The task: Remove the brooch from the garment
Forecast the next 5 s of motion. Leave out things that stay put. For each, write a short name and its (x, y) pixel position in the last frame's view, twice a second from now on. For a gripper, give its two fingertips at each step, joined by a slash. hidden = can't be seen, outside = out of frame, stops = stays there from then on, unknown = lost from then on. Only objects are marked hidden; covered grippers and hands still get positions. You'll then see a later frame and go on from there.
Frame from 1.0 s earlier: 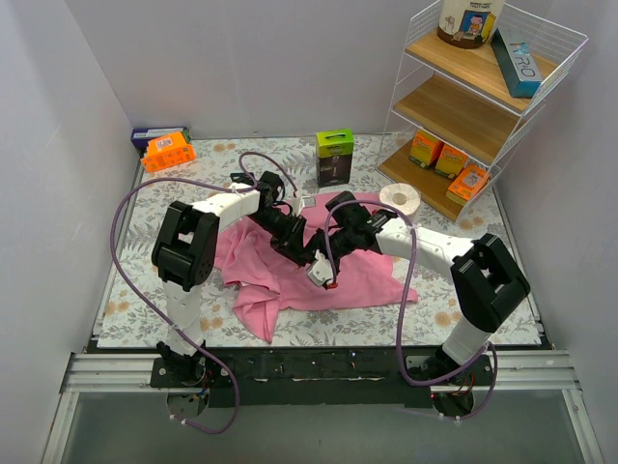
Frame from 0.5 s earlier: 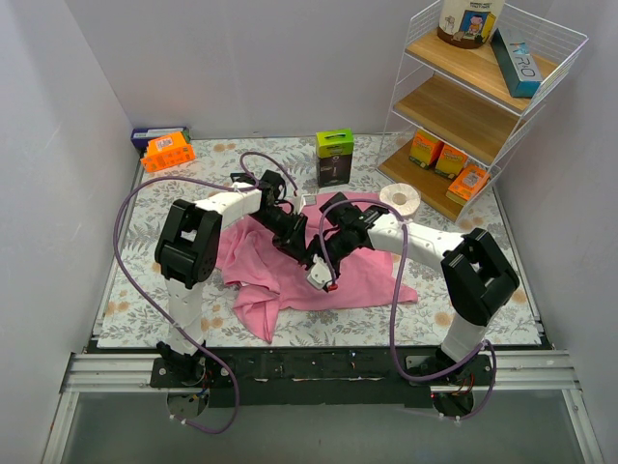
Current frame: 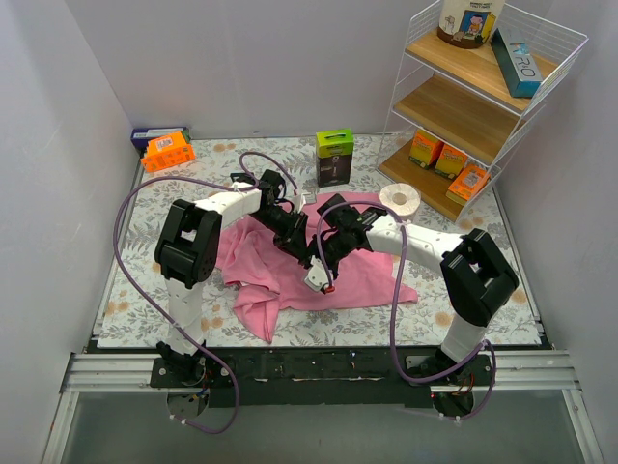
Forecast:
robot's left gripper: (307, 261)/(310, 261) (308, 262)/(310, 262) (308, 260)/(311, 260) (309, 258)/(311, 257) (276, 214)/(286, 210) (200, 178)/(217, 174) (186, 196)/(205, 192) (183, 207)/(202, 204) (185, 213)/(204, 210) stops
robot's right gripper: (304, 268)/(299, 264) (306, 270)/(303, 268) (301, 268)/(299, 266) (301, 265)/(301, 265) (292, 237)/(292, 237) (258, 205)/(258, 205) (245, 189)/(245, 189) (239, 180)/(239, 180) (243, 193)/(243, 193) (244, 188)/(244, 188) (244, 188)/(248, 187)

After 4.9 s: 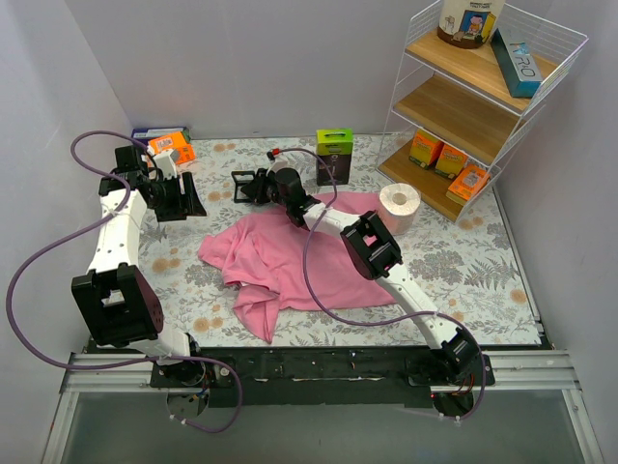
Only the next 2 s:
robot's left gripper: (186, 217)/(205, 213) (187, 221)/(206, 216) (187, 219)/(207, 215) (183, 199)/(210, 194) (174, 208)/(207, 205)
robot's right gripper: (244, 188)/(247, 188) (244, 187)/(250, 186) (245, 183)/(252, 180) (271, 189)/(288, 174) (342, 190)/(368, 166)

